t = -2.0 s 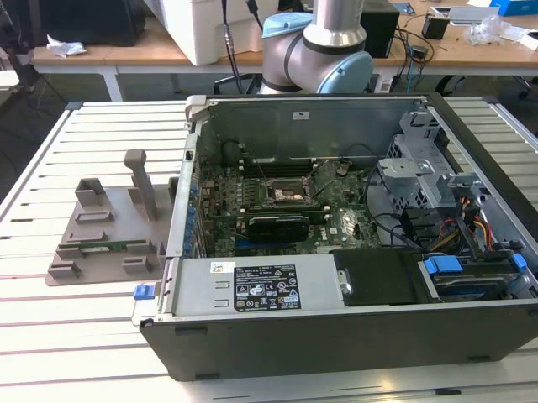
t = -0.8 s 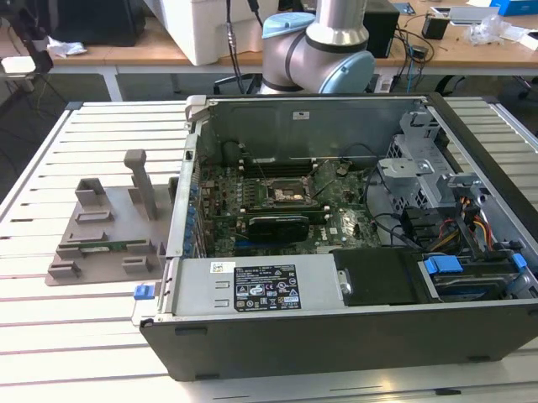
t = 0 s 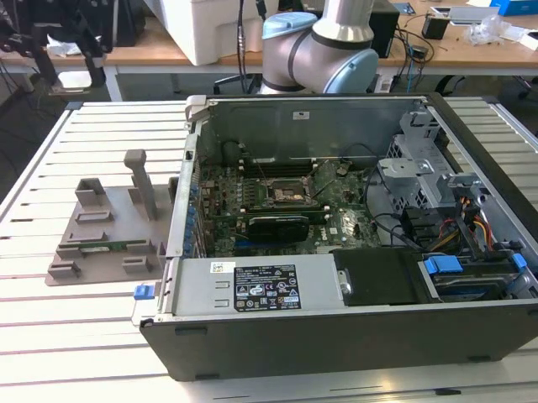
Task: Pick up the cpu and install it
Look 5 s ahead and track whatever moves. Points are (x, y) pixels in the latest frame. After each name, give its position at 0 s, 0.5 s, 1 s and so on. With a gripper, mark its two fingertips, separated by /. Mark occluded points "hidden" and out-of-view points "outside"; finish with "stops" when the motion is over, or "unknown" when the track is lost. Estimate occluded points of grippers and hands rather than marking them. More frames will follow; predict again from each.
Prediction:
silver square CPU: (73, 82) (89, 85) (104, 88) (120, 92) (129, 94) (139, 97) (147, 99) (155, 101) (163, 103) (172, 105) (181, 107)
gripper: (91, 84)/(50, 84) (111, 89)/(71, 89) (124, 92)/(85, 92) (134, 93)/(96, 94) (148, 97)/(110, 97) (156, 99)/(119, 99) (162, 100)/(125, 101) (169, 102)/(132, 102) (181, 105)/(144, 105) (188, 107)/(152, 108) (195, 110)/(159, 110)

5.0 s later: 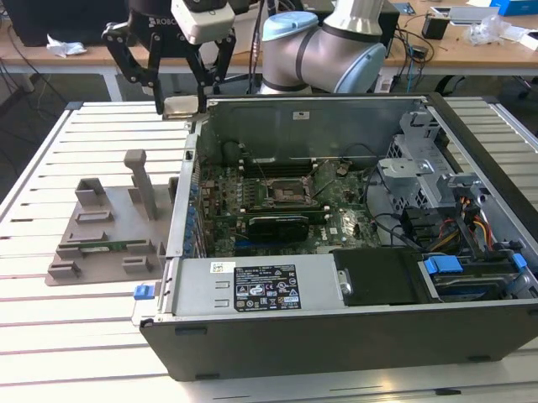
silver square CPU: (181, 107) (187, 109) (197, 115) (210, 123) (224, 129) (238, 134) (252, 142) (262, 148) (268, 151) (273, 152) (277, 153)
gripper: (195, 110)/(159, 110) (201, 111)/(165, 112) (210, 118)/(176, 118) (224, 126)/(191, 127) (237, 132)/(205, 132) (251, 137)/(220, 138) (262, 143)/(232, 144) (272, 150)/(242, 151) (279, 154)/(250, 155) (283, 153)/(255, 153) (287, 153)/(259, 154)

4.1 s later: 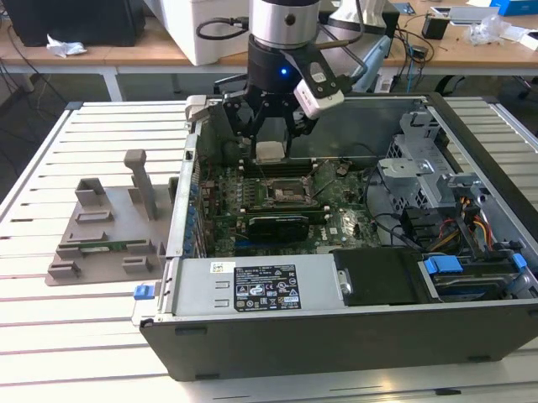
silver square CPU: (270, 152) (274, 152) (277, 153) (281, 153) (285, 154) (290, 155) (295, 157) stops
gripper: (280, 154)/(251, 154) (284, 153)/(256, 153) (287, 153)/(259, 154) (290, 154)/(263, 155) (294, 155)/(267, 156) (297, 157)/(271, 158) (303, 158)/(277, 159) stops

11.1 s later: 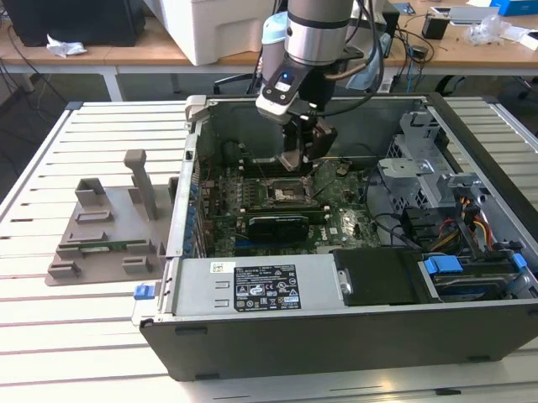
silver square CPU: (293, 160) (293, 160) (293, 163) (293, 167) (293, 170) (292, 176) (290, 182) (288, 187) stops
gripper: (299, 169)/(286, 153) (297, 170)/(288, 153) (295, 172)/(290, 154) (293, 177)/(290, 160) (293, 182)/(289, 165) (292, 187)/(289, 169) (291, 191)/(288, 174) (287, 195)/(285, 178) stops

